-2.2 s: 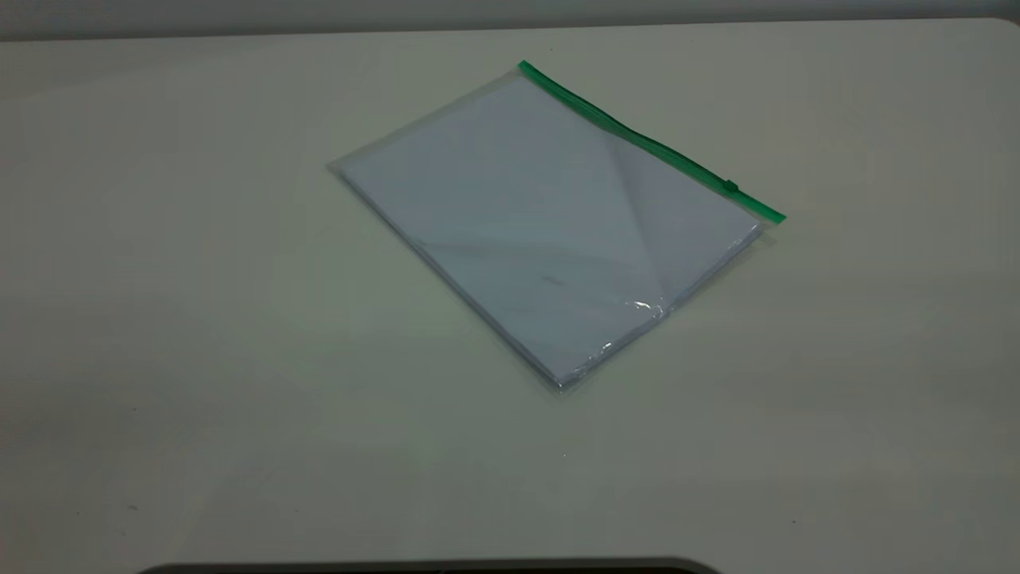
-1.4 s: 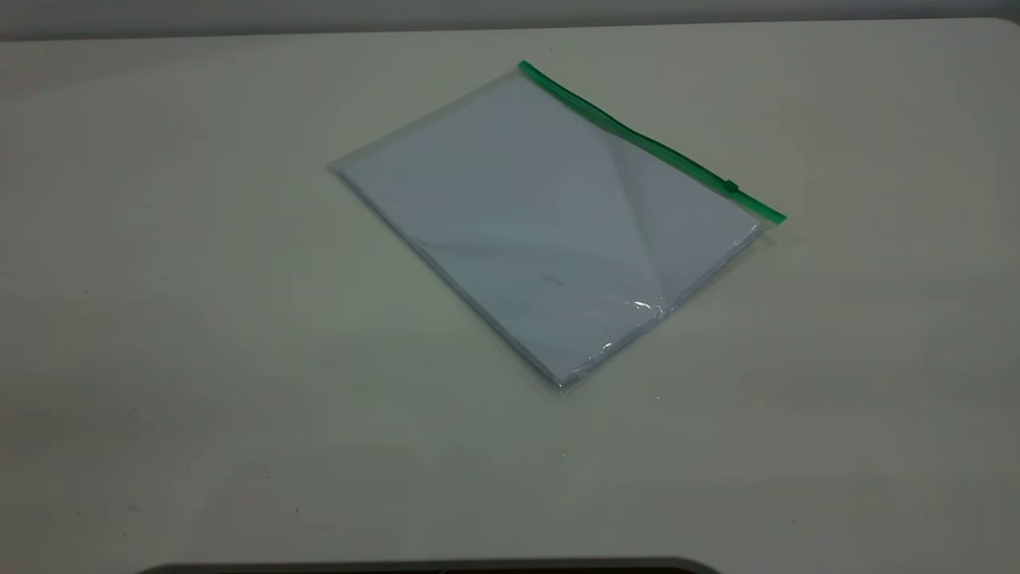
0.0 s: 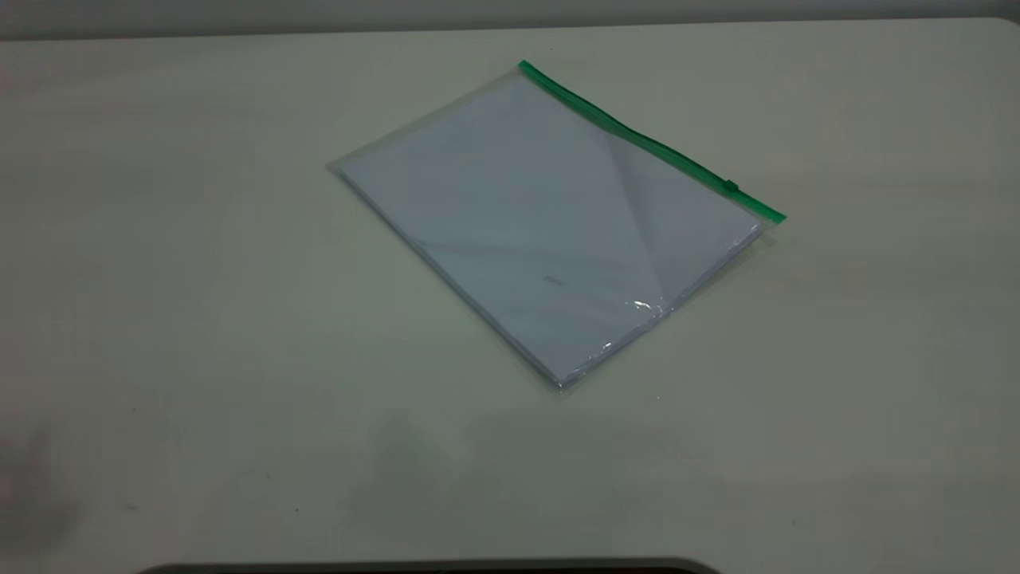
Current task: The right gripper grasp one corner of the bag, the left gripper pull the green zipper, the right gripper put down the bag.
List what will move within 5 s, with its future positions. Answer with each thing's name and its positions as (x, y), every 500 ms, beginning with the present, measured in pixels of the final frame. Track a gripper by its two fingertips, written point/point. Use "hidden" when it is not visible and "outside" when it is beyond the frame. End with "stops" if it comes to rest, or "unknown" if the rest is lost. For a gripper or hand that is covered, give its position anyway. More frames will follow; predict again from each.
clear document bag with green zipper: (551, 217) (551, 217) (551, 217) (551, 217) (551, 217) (551, 217) (551, 216) (548, 214) (559, 197) (559, 189) (548, 191)
robot's left gripper: outside outside outside outside outside outside outside outside outside (298, 11)/(336, 25) outside/(485, 31)
robot's right gripper: outside outside (951, 104)/outside (799, 145)/(853, 160) (751, 202)/(797, 216) (763, 212)/(800, 236) (732, 210)/(763, 235) (693, 226)/(719, 242) (702, 207)/(704, 208) (743, 118)/(745, 118) (665, 130)/(667, 128)

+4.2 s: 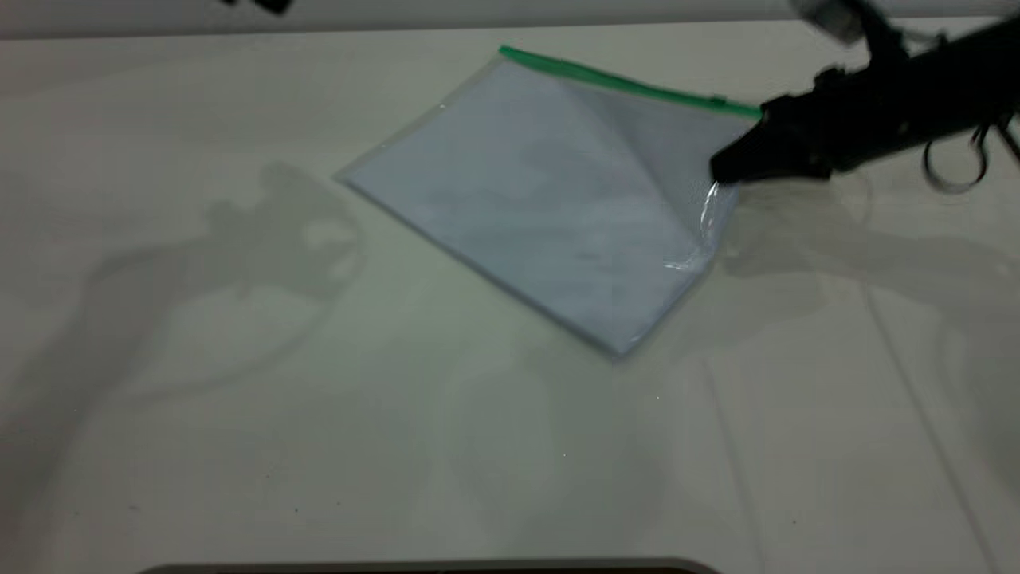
clear document bag with green zipper: (564, 188) (554, 190) (543, 192) (526, 199) (504, 208) (489, 214) (483, 217) (483, 217) (480, 216) stops
robot's left gripper: outside/(293, 7) outside/(414, 3) outside/(520, 43) outside/(560, 46) outside/(558, 39) (561, 31)/(560, 85) (570, 45)/(569, 86) (575, 68)/(575, 102) (586, 61)/(587, 71) (582, 68)/(582, 69) (548, 84)/(548, 84)
robot's right gripper: (721, 165)/(724, 165) (706, 116)/(708, 114) (665, 133)/(667, 131) (663, 139)/(665, 137) (628, 149)/(629, 146) (618, 150)/(619, 148) (616, 151)/(617, 149) (615, 150)/(617, 148) (613, 148)/(615, 145) (609, 141)/(610, 138) (607, 138)/(609, 136)

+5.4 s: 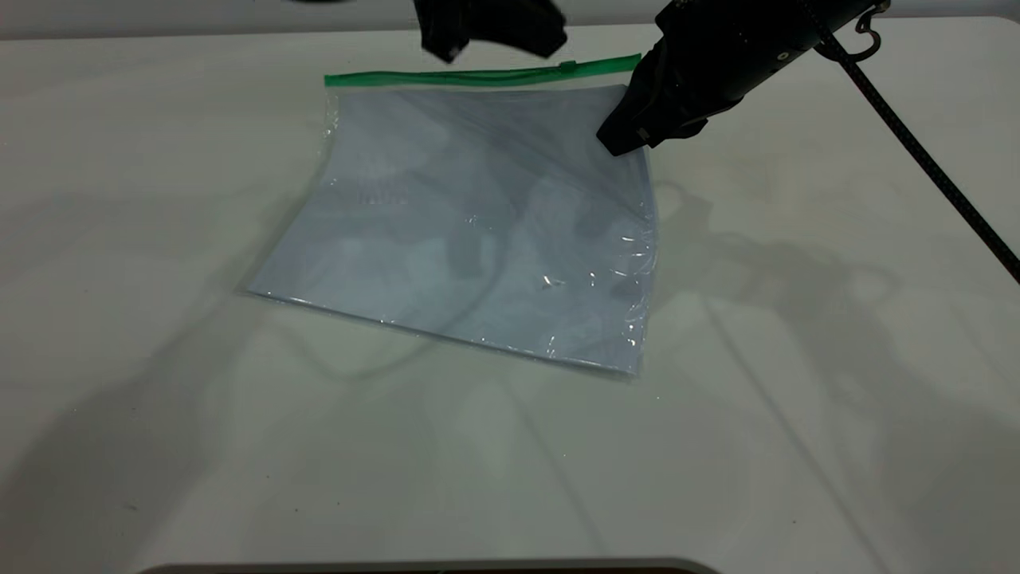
clear document bag with green zipper: (473, 215) (474, 215) (485, 213) (497, 212) (507, 209) (497, 200) (485, 195) (474, 200) (476, 208) (490, 222) (506, 237)
robot's left gripper: (557, 31)/(557, 46) (603, 29)/(605, 80) (601, 66)/(602, 95) (595, 75)/(595, 79) (581, 64)/(582, 68) (552, 58)/(553, 62) (474, 70)/(474, 74) (385, 89)/(385, 94) (315, 114)/(316, 118) (264, 142)/(264, 146) (260, 138)/(261, 155)
robot's right gripper: (607, 138)/(609, 136) (607, 138)/(609, 136) (610, 135)/(612, 133) (620, 128)/(623, 126) (635, 110)/(637, 109) (631, 103)/(633, 102) (626, 102)/(628, 100) (625, 101)/(627, 100) (626, 101)/(628, 100) (632, 101)/(634, 100) (644, 101)/(649, 98)

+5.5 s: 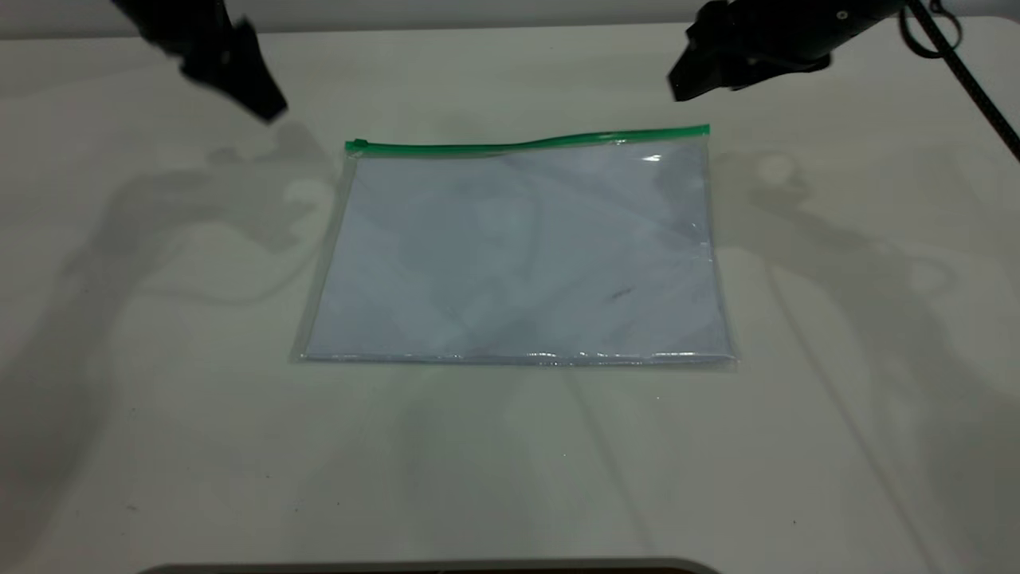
robot's left gripper: (253, 80)/(278, 102) outside outside outside outside outside outside outside outside outside outside
robot's right gripper: (675, 85)/(728, 75) outside outside outside outside outside outside outside outside outside outside

